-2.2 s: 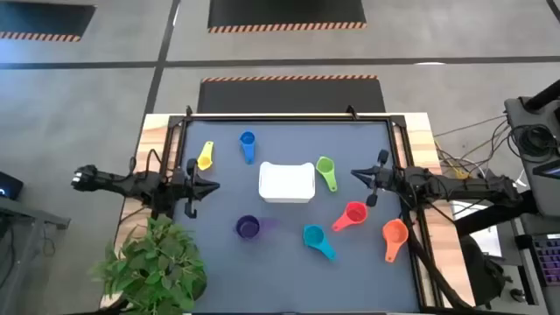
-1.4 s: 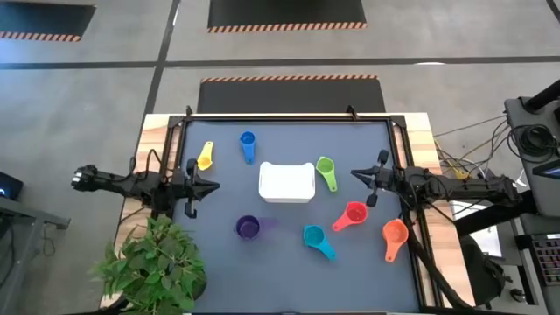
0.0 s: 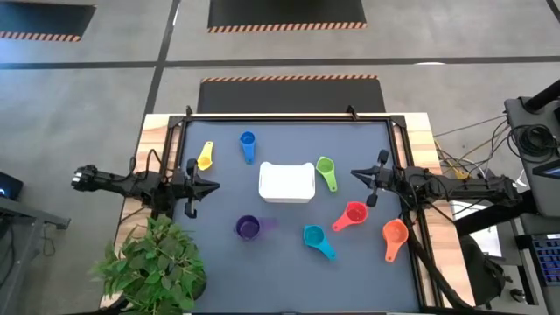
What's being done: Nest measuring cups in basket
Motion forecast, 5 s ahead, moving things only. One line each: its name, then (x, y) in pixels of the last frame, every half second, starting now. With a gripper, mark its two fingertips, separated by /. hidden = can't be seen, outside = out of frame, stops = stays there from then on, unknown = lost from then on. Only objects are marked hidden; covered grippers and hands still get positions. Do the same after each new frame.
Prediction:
robot's left gripper: (218, 186)/(218, 186) (218, 184)/(218, 184) (205, 171)/(205, 171) (197, 161)/(197, 161) (198, 148)/(198, 148) (201, 151)/(201, 151) stops
robot's right gripper: (349, 175)/(349, 175) (350, 170)/(350, 170) (349, 171)/(349, 171) (354, 162)/(354, 161) (350, 144)/(350, 143) (344, 143)/(344, 143) (332, 170)/(332, 170) (341, 204)/(341, 204) (366, 227)/(366, 227) (389, 249)/(390, 249) (391, 248)/(395, 247)

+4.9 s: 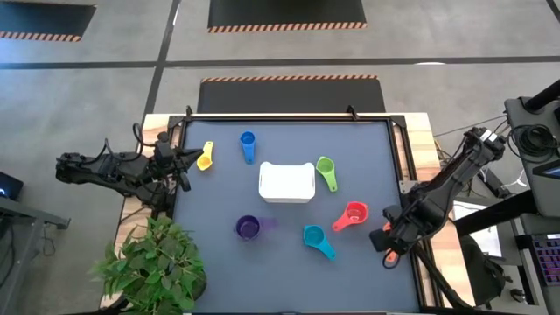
orange measuring cup: (395, 237) (395, 237) (395, 237) (395, 237) (394, 237) (391, 235) (388, 230) (390, 223) (372, 206) (329, 184) (292, 183)
robot's right gripper: (392, 247)/(393, 247) (384, 249)/(401, 247) (386, 249)/(407, 248) (385, 248)/(405, 247) (383, 248)/(402, 247) (384, 249)/(396, 248) (386, 250)/(394, 249) (392, 242)/(400, 241) (370, 225)/(377, 224) (332, 200)/(338, 195) (303, 196)/(307, 189)

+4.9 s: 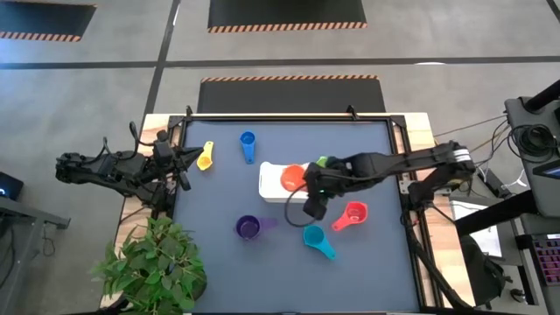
orange measuring cup: (298, 179) (269, 198) (252, 215) (252, 216) (253, 218) (253, 222) (254, 224) stops
robot's right gripper: (308, 195)/(312, 188) (282, 206)/(282, 197) (267, 219)/(265, 210) (265, 222)/(264, 214) (268, 222)/(267, 214) (268, 225)/(267, 217) (267, 226)/(266, 218) (266, 228)/(264, 217) (270, 224)/(268, 212) (283, 209)/(283, 196) (309, 203)/(313, 192)

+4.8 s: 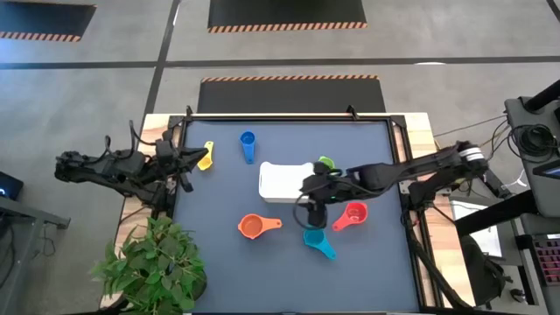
red measuring cup: (352, 215) (352, 215) (352, 215) (352, 215) (353, 215) (354, 215) (356, 212) (346, 206) (321, 199) (296, 199) (274, 204)
robot's right gripper: (298, 203)/(300, 191) (331, 213)/(338, 207) (343, 216)/(353, 212) (341, 211)/(351, 206) (342, 210)/(353, 208) (346, 211)/(349, 210) (349, 211)/(349, 211) (334, 206)/(334, 206) (310, 202)/(310, 202) (283, 203)/(283, 203) (272, 205)/(272, 205)

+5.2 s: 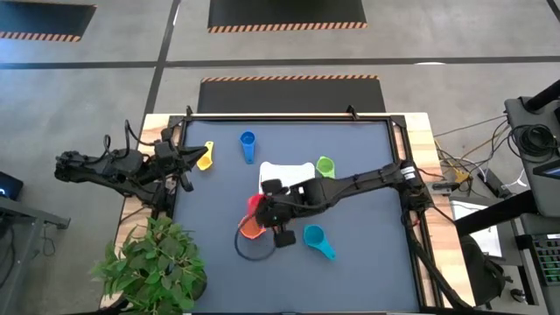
red measuring cup: (265, 207) (257, 219) (257, 221) stops
robot's right gripper: (264, 216)/(264, 216) (257, 227)/(257, 227) (257, 231)/(257, 231) (257, 229)/(256, 228) (257, 231)/(255, 226) (268, 218)/(268, 215) (294, 209)/(294, 207) (319, 219)/(319, 218) (321, 230)/(322, 229) (322, 243)/(326, 234) (324, 252)/(329, 239)

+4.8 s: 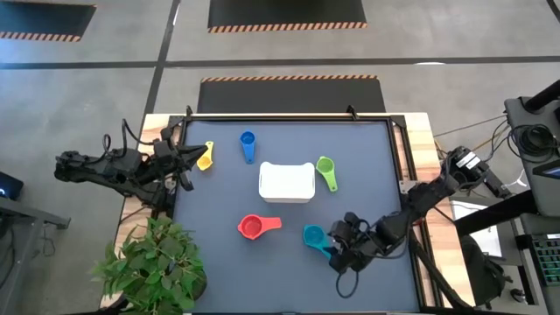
teal measuring cup: (318, 241) (318, 241) (318, 241) (318, 241) (318, 241) (318, 240) (316, 238) (305, 235) (287, 230) (270, 223) (260, 223)
robot's right gripper: (323, 248)/(328, 236) (323, 252)/(329, 240) (322, 253)/(328, 240) (322, 253)/(328, 239) (321, 255)/(328, 240) (323, 251)/(328, 241) (323, 250)/(327, 242) (313, 242)/(316, 234) (297, 235)/(298, 226) (282, 227)/(281, 218) (271, 227)/(270, 218)

